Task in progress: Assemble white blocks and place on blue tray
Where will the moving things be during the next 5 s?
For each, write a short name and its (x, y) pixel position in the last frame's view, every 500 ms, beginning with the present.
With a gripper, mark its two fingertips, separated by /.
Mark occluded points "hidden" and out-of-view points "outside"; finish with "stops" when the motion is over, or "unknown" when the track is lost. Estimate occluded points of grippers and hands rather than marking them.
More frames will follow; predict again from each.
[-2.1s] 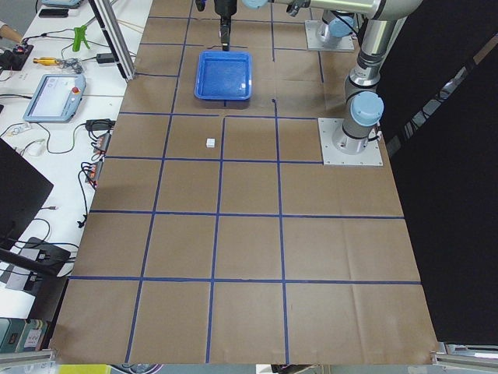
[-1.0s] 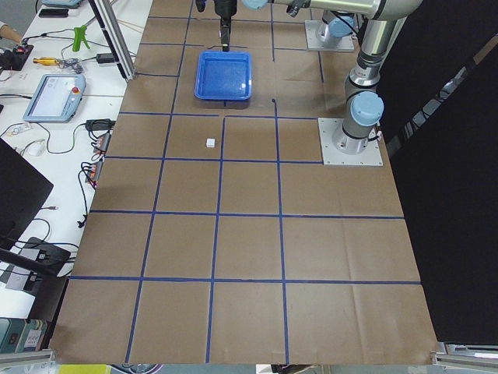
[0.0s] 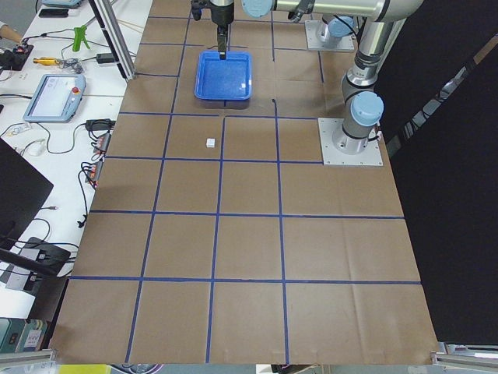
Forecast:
small white block: (210, 143) (210, 143) (210, 143) (210, 143) (210, 143) (210, 143) (210, 142) (209, 141) (208, 122) (215, 99) (224, 81)
robot's left gripper: (223, 60)/(224, 45) (221, 81)/(223, 65) (222, 101)/(224, 85) (216, 119)/(218, 102) (211, 136)/(214, 120) (212, 147)/(215, 131) (212, 149)/(214, 135) (211, 145)/(212, 139) (208, 129)/(211, 123) (213, 96)/(218, 92) (221, 84)/(227, 83)
robot's right gripper: outside outside outside outside outside (229, 10)/(213, 10) (233, 30)/(217, 29) (232, 34)/(217, 32) (229, 35)/(217, 33) (226, 35)/(217, 33) (225, 35)/(217, 34)

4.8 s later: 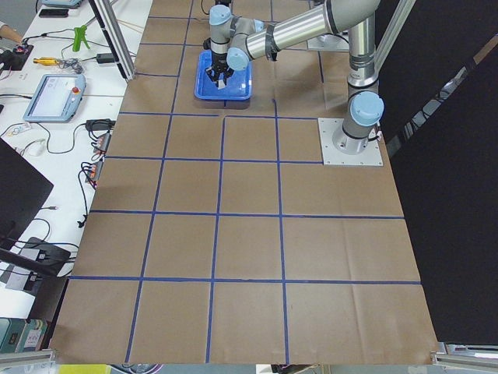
small white block: (221, 83) (229, 77) stops
small white block: hidden (219, 34) (216, 27) (214, 23) hidden hidden hidden hidden hidden (226, 71) (227, 73)
robot's left gripper: (218, 87)/(225, 85) (226, 79)/(233, 79) (226, 81)/(232, 82) (224, 82)/(230, 83) (221, 79)/(234, 81) (220, 69)/(238, 71) (223, 55)/(243, 54) (224, 45)/(245, 43) (222, 52)/(237, 42) (222, 49)/(226, 35) (223, 48)/(225, 33)
robot's right gripper: (225, 35)/(217, 34) (224, 35)/(218, 34) (222, 33)/(216, 31) (219, 21)/(213, 20) (224, 25)/(217, 24) (226, 30)/(220, 29) (224, 41)/(217, 39) (224, 59)/(218, 57) (228, 70)/(221, 69) (230, 73)/(224, 72) (231, 74)/(225, 73)

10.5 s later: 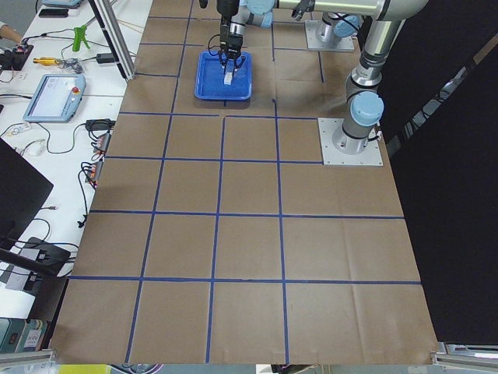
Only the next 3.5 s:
robot's right gripper: (233, 77)/(226, 75) (234, 77)/(224, 74) (229, 66)/(213, 62) (231, 42)/(215, 38) (231, 19)/(221, 10) outside outside outside

